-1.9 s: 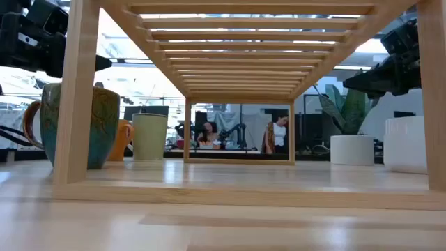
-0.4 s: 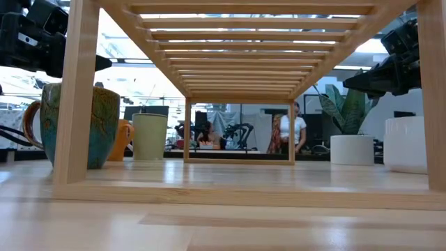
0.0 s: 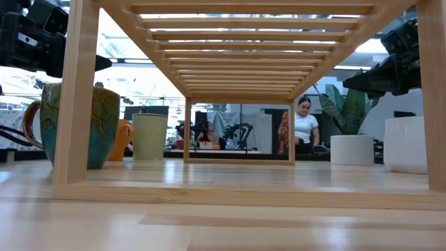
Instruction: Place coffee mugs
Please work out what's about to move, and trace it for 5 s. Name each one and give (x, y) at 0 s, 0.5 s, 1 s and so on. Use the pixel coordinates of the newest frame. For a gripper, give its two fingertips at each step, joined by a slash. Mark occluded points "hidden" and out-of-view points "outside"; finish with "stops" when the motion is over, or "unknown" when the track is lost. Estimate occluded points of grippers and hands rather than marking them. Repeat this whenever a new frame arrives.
robot's right gripper: (344, 98)/(342, 99) (344, 98)/(342, 99) (344, 98)/(342, 99) (344, 98)/(342, 99) (344, 98)/(342, 99) (344, 98)/(342, 99) (344, 98)/(342, 99) (344, 98)/(342, 99) (344, 98)/(342, 99) (344, 98)/(342, 99) (342, 82)/(340, 84)

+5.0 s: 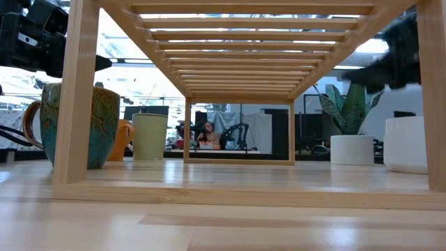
white mug: (414, 144) (414, 144) (414, 144) (414, 144) (414, 144) (415, 145) (420, 115) (420, 44) hidden hidden hidden
robot's right gripper: (342, 82)/(340, 84) outside/(337, 4) (391, 69)/(393, 80) (415, 112)/(414, 114) (416, 138)/(413, 133) (421, 164)/(421, 157) (442, 149)/(441, 148) (430, 12)/(427, 15) (258, 28)/(258, 29) (218, 50)/(219, 51) (210, 67)/(210, 68)

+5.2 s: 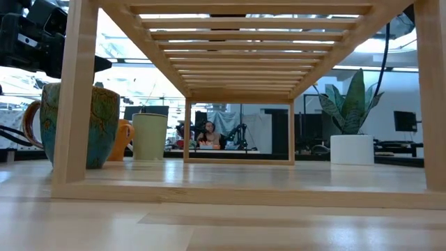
robot's left gripper: (110, 65)/(110, 65) (110, 65)/(110, 65) (110, 65)/(110, 65) (110, 65)/(110, 65) (110, 65)/(110, 65) (110, 65)/(110, 65) (110, 64)/(110, 64) (125, 42)/(125, 39) (110, 86)/(117, 83) (114, 118)/(121, 120) (104, 137)/(109, 140)
robot's right gripper: (210, 69)/(210, 71) (211, 69)/(212, 71) (202, 61)/(204, 63) (220, 25)/(221, 29) (277, 37)/(276, 41) (326, 34)/(324, 41) (330, 43)/(326, 51) (327, 33)/(323, 41) (325, 39)/(321, 46) (323, 46)/(319, 52) (323, 46)/(319, 52)

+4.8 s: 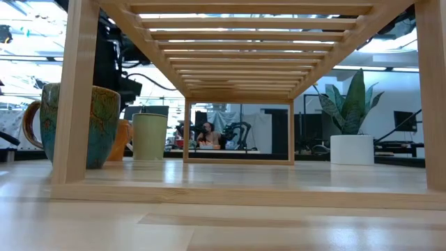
orange mug: (114, 140) (102, 134) (116, 56) hidden hidden hidden hidden hidden hidden hidden hidden
robot's left gripper: (107, 132)/(113, 135) (99, 135)/(99, 136) (128, 54)/(128, 54) outside outside (279, 34)/(280, 34) (274, 54)/(274, 54) (271, 57)/(272, 56) (270, 57)/(273, 55) (269, 48)/(272, 45) (262, 28)/(266, 24)

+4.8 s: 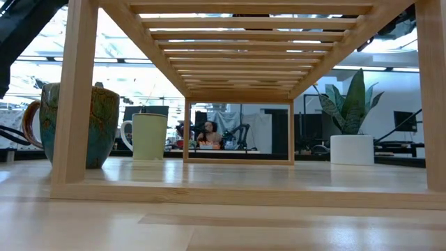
robot's left gripper: (268, 44)/(271, 41) outside outside (151, 9)/outside (148, 11)/outside stops
robot's right gripper: (323, 48)/(320, 54) (322, 46)/(319, 52) (322, 45)/(319, 51) (335, 14)/(329, 27) outside outside outside outside outside outside (318, 4)/(316, 5)

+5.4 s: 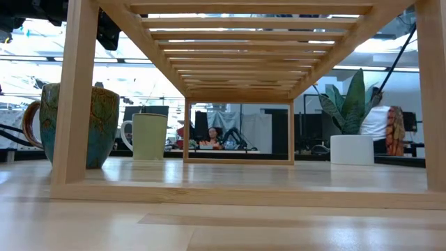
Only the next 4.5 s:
robot's left gripper: (148, 14)/(143, 3) (148, 15)/(143, 3) (148, 15)/(143, 3) (148, 15)/(143, 3) (149, 17)/(144, 5) (148, 19)/(144, 8) (148, 20)/(144, 9) (149, 16)/(144, 5) (149, 24)/(146, 15) (149, 44)/(151, 41)
robot's right gripper: (306, 10)/(304, 12) (292, 12)/(290, 15) (288, 18)/(287, 21) (287, 17)/(283, 23) (293, 15)/(287, 23) outside outside (369, 24)/(361, 34) outside outside/(344, 7)

